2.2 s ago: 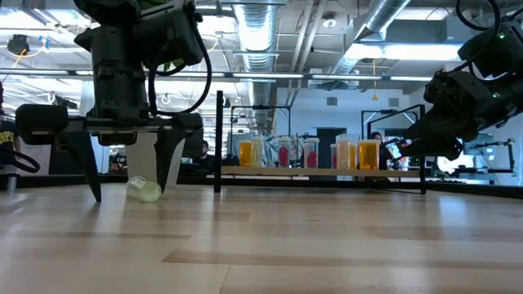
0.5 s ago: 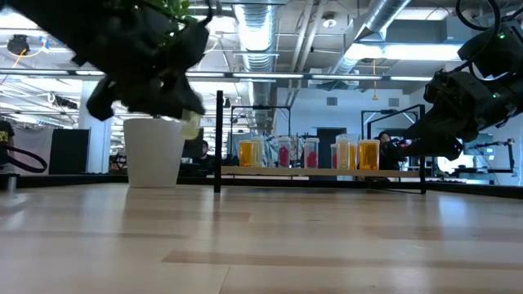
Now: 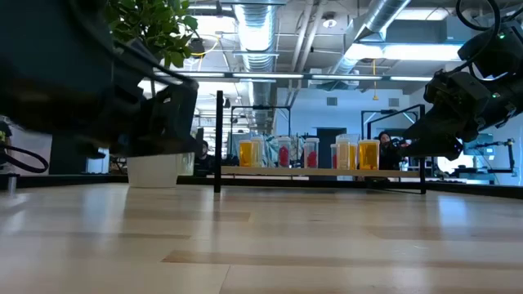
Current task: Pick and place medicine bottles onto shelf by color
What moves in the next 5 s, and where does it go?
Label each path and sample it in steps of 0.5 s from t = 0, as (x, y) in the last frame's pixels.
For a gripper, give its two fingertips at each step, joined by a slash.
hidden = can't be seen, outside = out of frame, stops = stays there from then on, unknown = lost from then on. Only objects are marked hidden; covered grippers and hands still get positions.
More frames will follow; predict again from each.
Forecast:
pale green medicine bottle with white cap: (186, 154) (185, 161) (184, 169) stops
robot's left gripper: (188, 148)/(196, 147) (187, 172)/(195, 172) (183, 172)/(195, 172) (172, 181)/(192, 178) (107, 183)/(136, 171) (105, 137)/(149, 117) (126, 134)/(192, 104) (148, 139)/(214, 128) (149, 158)/(214, 158) (160, 162)/(207, 163) (168, 170)/(195, 171)

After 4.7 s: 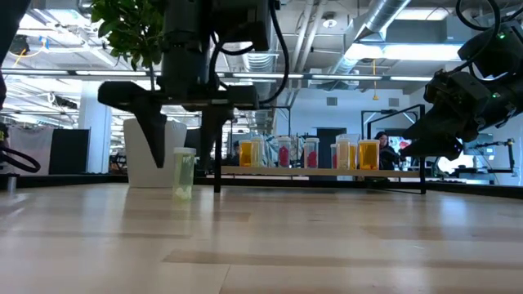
pale green medicine bottle with white cap: (184, 173) (182, 173) (186, 163) (212, 136) (231, 130) (248, 136) (269, 134) (265, 137) (272, 137) stops
robot's left gripper: (161, 169)/(199, 170) (172, 170)/(192, 171) (174, 160)/(191, 161) (209, 126)/(224, 126) (222, 123)/(234, 122) (243, 135)/(254, 136) (262, 131)/(273, 132) (261, 134)/(270, 135) (268, 134)/(277, 135) stops

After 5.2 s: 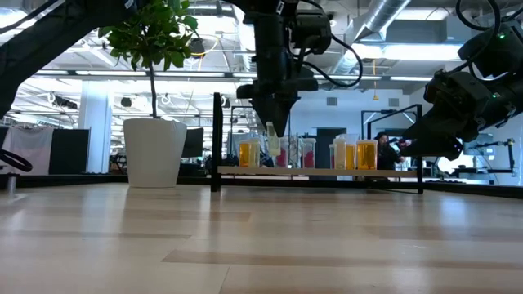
pale green medicine bottle with white cap: (274, 139) (274, 147) stops
robot's left gripper: (272, 135)/(278, 136) (272, 143)/(278, 144) (273, 149)/(279, 150) (272, 151)/(278, 152) (270, 152)/(280, 154) (264, 142)/(278, 144) (264, 123)/(279, 123) (262, 60)/(281, 49) (221, 17)/(236, 1) (211, 19)/(214, 12) (189, 28)/(189, 24)

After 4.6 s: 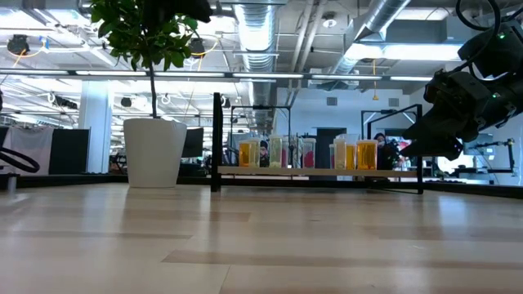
robot's left gripper: (210, 22)/(212, 18) (179, 28)/(179, 24) (147, 37)/(146, 34) (128, 47)/(127, 44) (129, 47)/(127, 44) (133, 52)/(132, 49) (136, 35)/(134, 32) (136, 28)/(134, 25) (136, 27)/(134, 24) (137, 30)/(136, 27) (140, 55)/(139, 53)

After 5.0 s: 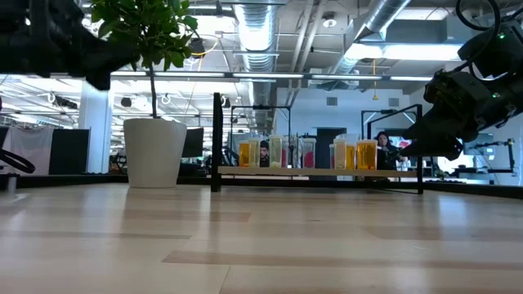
robot's left gripper: (140, 55)/(139, 53) (140, 71)/(139, 68) stops
robot's right gripper: (403, 138)/(401, 155) (403, 138)/(401, 155) (403, 138)/(401, 155) (400, 103)/(396, 125) (408, 45)/(398, 60) (402, 46)/(402, 55) (398, 65)/(400, 76) (396, 94)/(399, 102) stops

